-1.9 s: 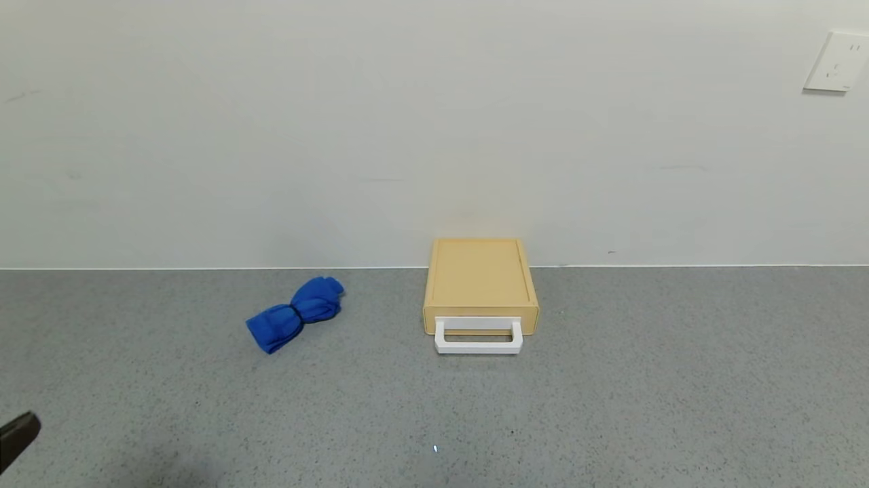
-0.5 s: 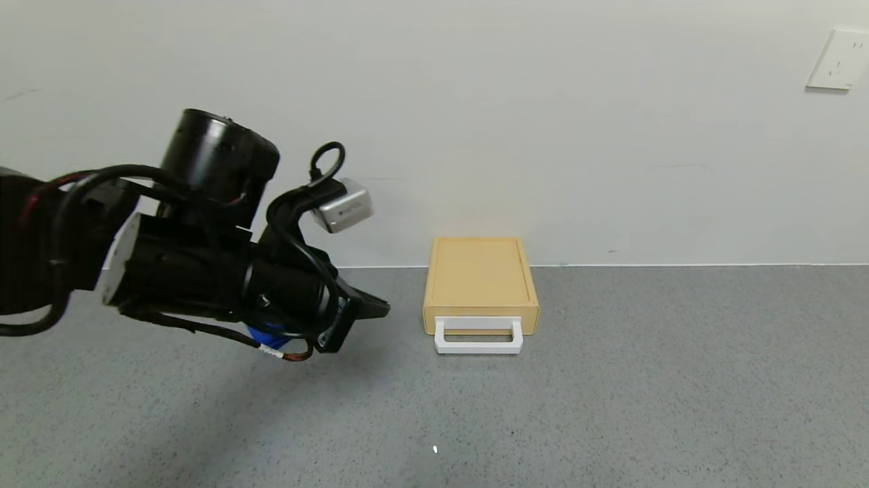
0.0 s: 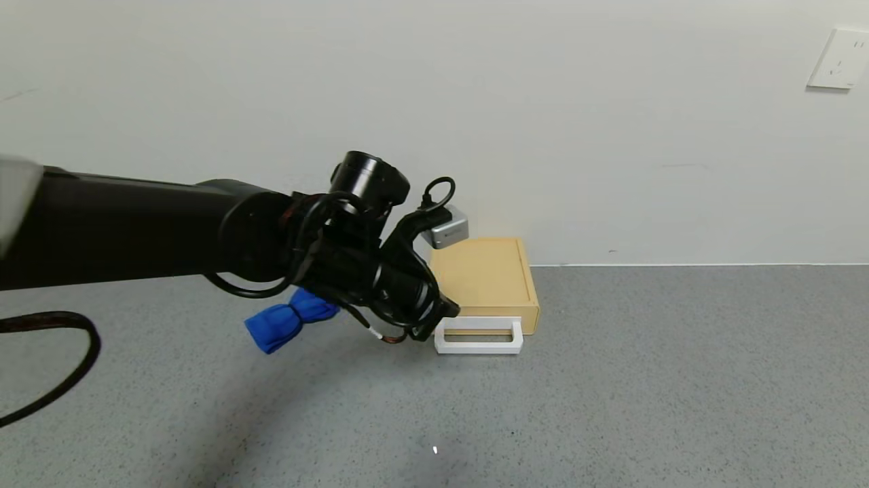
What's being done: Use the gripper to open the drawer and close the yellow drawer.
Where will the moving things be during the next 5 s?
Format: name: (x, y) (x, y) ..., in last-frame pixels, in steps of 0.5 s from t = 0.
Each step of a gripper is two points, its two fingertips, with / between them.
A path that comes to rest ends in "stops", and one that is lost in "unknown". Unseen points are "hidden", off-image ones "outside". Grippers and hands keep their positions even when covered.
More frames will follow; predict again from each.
yellow drawer with white handle: (481, 296) (481, 296) (481, 296) (481, 296) (481, 296) (481, 297) (482, 305) (482, 316) (482, 331) (483, 344) (483, 360)
robot's left gripper: (457, 314)/(460, 316) (494, 328)/(496, 331) (495, 340)/(496, 343) (493, 339)/(494, 341) (491, 335)/(492, 337) (490, 341)/(491, 344) (490, 353)/(491, 355) (494, 370)/(495, 372) (495, 389)/(497, 391) (496, 409)/(498, 411) (498, 428)/(500, 430)

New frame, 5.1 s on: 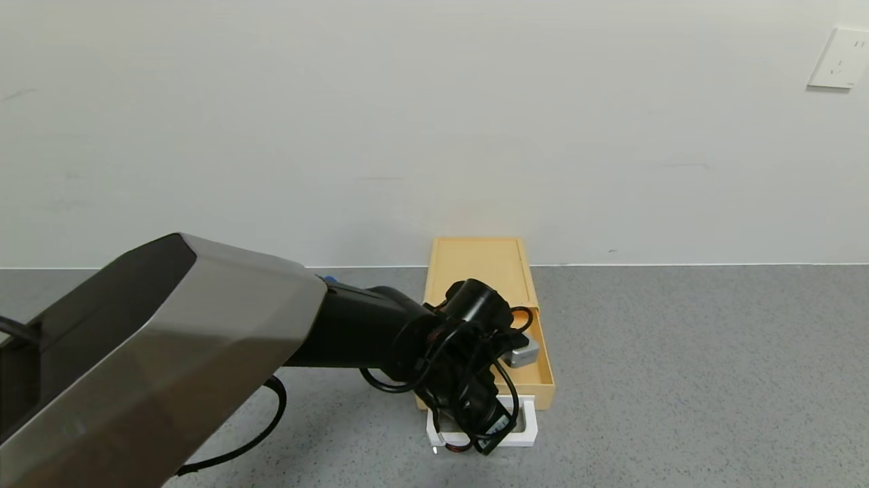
robot's left gripper: (498, 430)/(500, 433) (496, 439)/(499, 441) (500, 427)/(503, 430) (463, 363)/(466, 366) (404, 327)/(407, 328) (376, 306)/(379, 307) (377, 304)/(380, 305) (424, 346)/(428, 347) (454, 395)/(458, 395) (469, 419)/(473, 420) (478, 425)/(482, 426)

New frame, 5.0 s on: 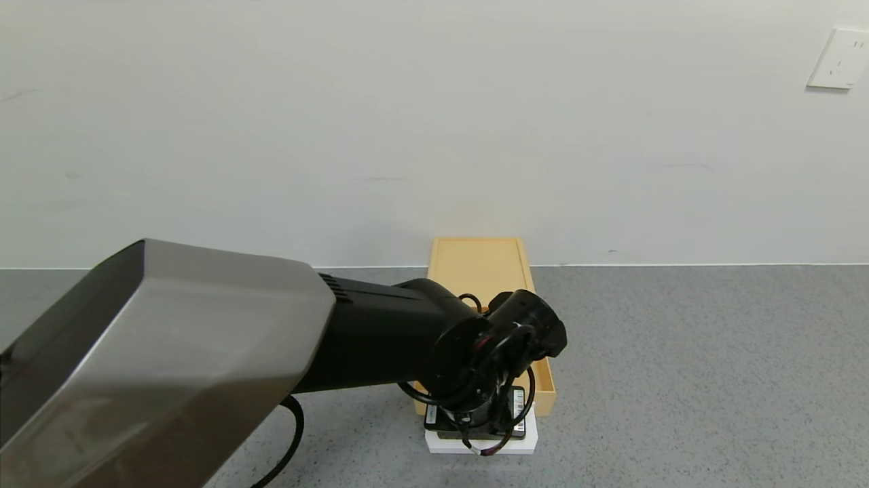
yellow drawer with white handle: (483, 369) (483, 368) (483, 363) (481, 349) (481, 336) (482, 322) (481, 307) (481, 298) stops
robot's left gripper: (478, 425)/(482, 426) (483, 422)/(486, 423) (482, 408)/(485, 408) (481, 390)/(485, 391) (489, 373)/(493, 373) (490, 357)/(494, 358) (488, 336)/(491, 337) (486, 326)/(489, 327) (482, 325)/(485, 325) (473, 318)/(476, 318) (437, 263)/(441, 263)

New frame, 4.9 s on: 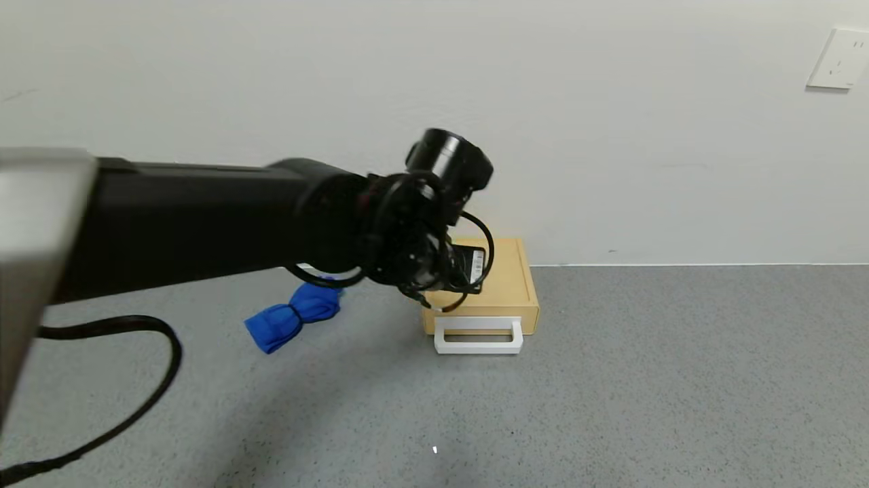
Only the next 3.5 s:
robot's left gripper: (451, 277)/(455, 277) (404, 273)/(422, 276) (357, 275)/(398, 297) (269, 280)/(323, 325) (104, 297)/(184, 348) outside/(43, 426) outside outside

